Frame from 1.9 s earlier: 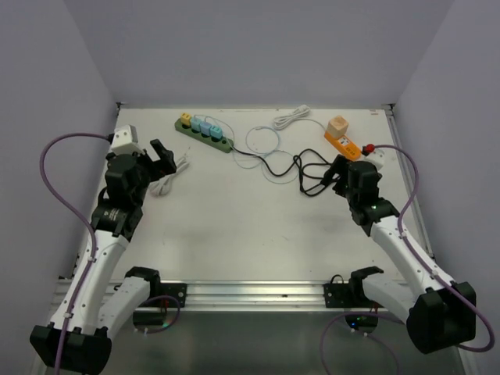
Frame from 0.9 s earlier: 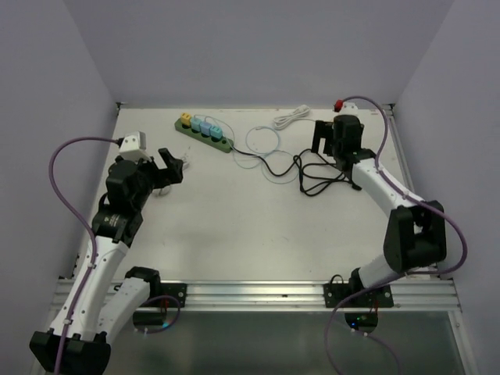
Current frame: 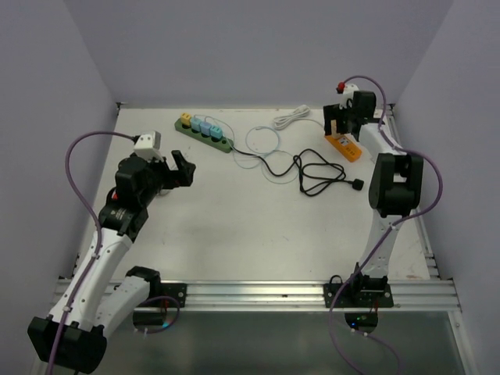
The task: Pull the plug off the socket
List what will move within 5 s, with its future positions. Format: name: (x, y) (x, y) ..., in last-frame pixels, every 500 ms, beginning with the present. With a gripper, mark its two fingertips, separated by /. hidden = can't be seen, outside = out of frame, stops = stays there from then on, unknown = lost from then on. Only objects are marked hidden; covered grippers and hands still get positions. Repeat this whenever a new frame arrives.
orange power strip: (342, 145) (342, 145) (342, 145) (339, 145) (325, 142) (280, 159) (255, 180) (251, 183) (247, 182) (245, 184) (245, 179)
beige cube plug: (337, 127) (337, 127) (337, 127) (336, 126) (325, 124) (280, 140) (258, 161) (254, 165) (253, 165) (255, 169) (256, 164)
robot's left gripper: (167, 166)/(194, 165) (172, 167)/(199, 167) (175, 166)/(200, 167) (176, 167)/(201, 169) (178, 167)/(203, 170) (204, 180)/(224, 180) (239, 190)/(257, 191) (241, 191)/(260, 191) (246, 186)/(252, 186) (244, 188)/(250, 187) (243, 183)/(249, 183)
robot's right gripper: (326, 129)/(348, 124) (329, 127)/(350, 121) (329, 132)/(345, 126) (330, 130)/(343, 127) (322, 120)/(337, 121) (278, 141)/(292, 142) (251, 163)/(265, 165) (250, 167)/(264, 169) stops

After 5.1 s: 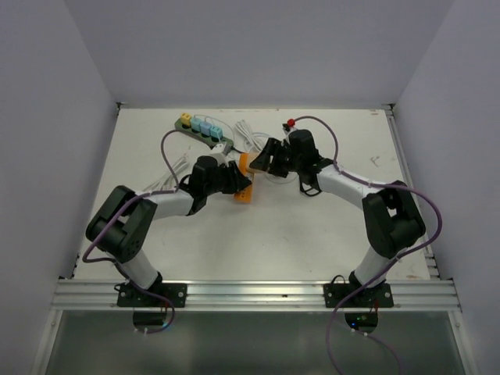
beige cube plug: (256, 162) (257, 168) (260, 163) (259, 167) (262, 163) (262, 166) stops
robot's right gripper: (251, 165)/(263, 169) (254, 171)/(265, 175) (256, 165)/(268, 169) (256, 169)/(267, 174) (257, 165)/(270, 169) (259, 170)/(270, 173) stops

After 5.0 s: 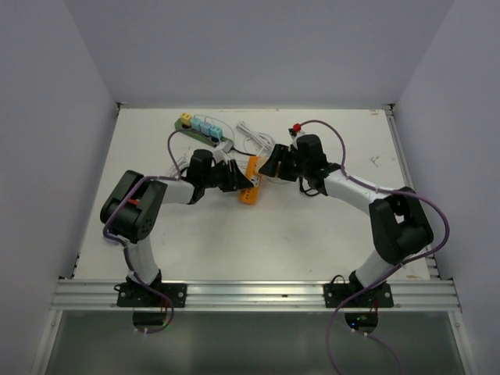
orange power strip: (252, 180) (246, 182) (257, 175) (268, 169) (277, 164) (280, 165) (285, 167) stops
beige cube plug: (265, 166) (296, 151) (307, 153) (319, 155) (328, 156) (326, 157) (324, 161) (321, 167) (320, 168) (320, 168) hidden
robot's left gripper: (246, 185)/(252, 185) (241, 184)/(246, 183) (243, 181)/(248, 180) (256, 162)/(260, 160) (274, 169)/(279, 167) (270, 171)/(281, 167) (262, 171)/(278, 168) (244, 158)/(264, 158) (193, 155)/(218, 153) (182, 164)/(209, 163) (166, 168)/(196, 169)
robot's right gripper: (261, 170)/(274, 173) (292, 154)/(303, 158) (315, 156)/(327, 162) (323, 157)/(335, 163) (323, 157)/(335, 163) (321, 156)/(338, 165) (322, 152)/(341, 161) (312, 148)/(332, 155) (261, 144)/(277, 141) (229, 134)/(241, 129) (222, 138)/(234, 130)

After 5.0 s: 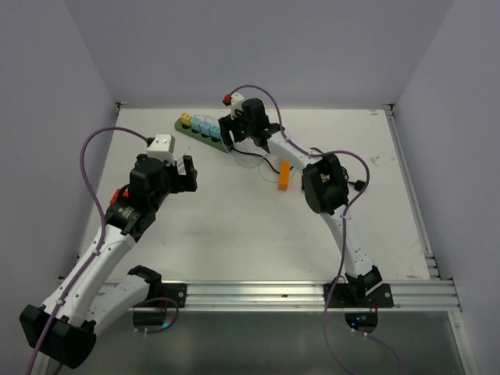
orange power strip: (285, 167) (285, 167) (285, 167) (287, 168) (293, 169) (294, 170) (294, 173) (292, 176) (292, 178) stops
green power strip: (204, 136) (204, 136) (204, 136) (205, 141) (215, 158) (228, 169) (230, 178) (229, 184) stops
teal plug: (216, 132) (216, 132) (216, 132) (218, 138) (227, 155) (240, 165) (242, 175) (241, 184) (241, 185) stops
robot's left gripper: (166, 170)/(196, 171) (170, 172)/(198, 174) (170, 172)/(199, 175) (171, 172)/(199, 175) (190, 181)/(214, 181) (211, 210)/(228, 202) (219, 199)/(234, 191) (227, 199)/(236, 190) (232, 195)/(236, 191) (231, 197)/(235, 193) (229, 198)/(234, 195)
robot's right gripper: (221, 138)/(234, 129) (215, 136)/(228, 127) (212, 136)/(221, 129) (215, 139)/(220, 135) (224, 154)/(229, 152) (237, 166)/(243, 164) (239, 177)/(245, 176) (239, 187)/(245, 186) (239, 187)/(244, 186) (238, 190)/(244, 189) (240, 192)/(246, 192)

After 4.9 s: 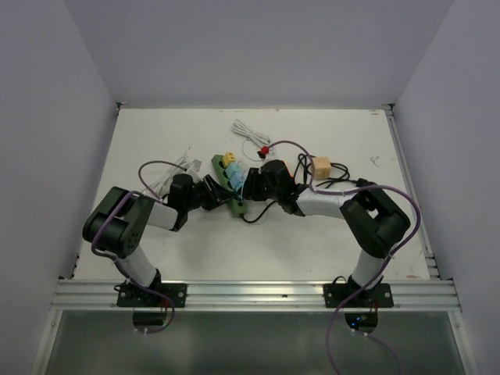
green power strip: (229, 186) (230, 184) (230, 184) (230, 184) (231, 182) (232, 181) (238, 181) (239, 181) (240, 180) (242, 180) (246, 179)
teal plug: (241, 188) (243, 187) (242, 187) (243, 189) (243, 186) (244, 186) (249, 187) (249, 187) (251, 187) stops
robot's left gripper: (229, 197)/(234, 194) (228, 196)/(233, 193) (227, 196)/(232, 193) (226, 195)/(231, 193) (226, 193)/(231, 191) (227, 192)/(233, 190) (231, 192)/(236, 190) (230, 192)/(236, 190) (232, 192)/(237, 190) (233, 191)/(238, 189) (236, 190)/(242, 188)
robot's right gripper: (239, 191)/(244, 191) (239, 192)/(245, 192) (239, 191)/(245, 191) (239, 191)/(244, 192) (240, 190)/(245, 191) (241, 189)/(246, 190) (247, 190)/(251, 192) (246, 189)/(251, 190) (247, 190)/(253, 191) (248, 189)/(253, 191) (252, 188)/(257, 189)

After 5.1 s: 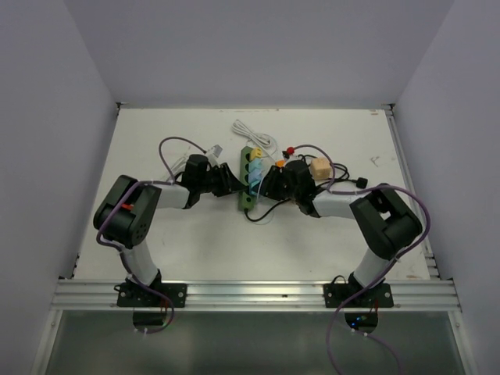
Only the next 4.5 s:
green power strip: (247, 178) (246, 179) (242, 181) (238, 184) (234, 186) (234, 186) (235, 186) (236, 184) stops
teal plug: (255, 187) (257, 187) (254, 186) (250, 189) (245, 190) (243, 188) (241, 186) (242, 185) (244, 183) hidden
robot's left gripper: (237, 189)/(243, 188) (238, 189)/(243, 187) (230, 193)/(242, 190) (228, 197)/(239, 193) (231, 198)/(238, 195) (229, 197)/(235, 194) (228, 196)/(234, 194) (228, 193)/(233, 192) (230, 188)/(235, 187) (231, 189)/(235, 188)
robot's right gripper: (254, 189)/(259, 190) (253, 189)/(258, 191) (251, 189)/(256, 191) (247, 192)/(252, 193) (243, 194)/(248, 195) (240, 194)/(246, 194) (238, 194)/(245, 194) (239, 194)/(245, 193) stops

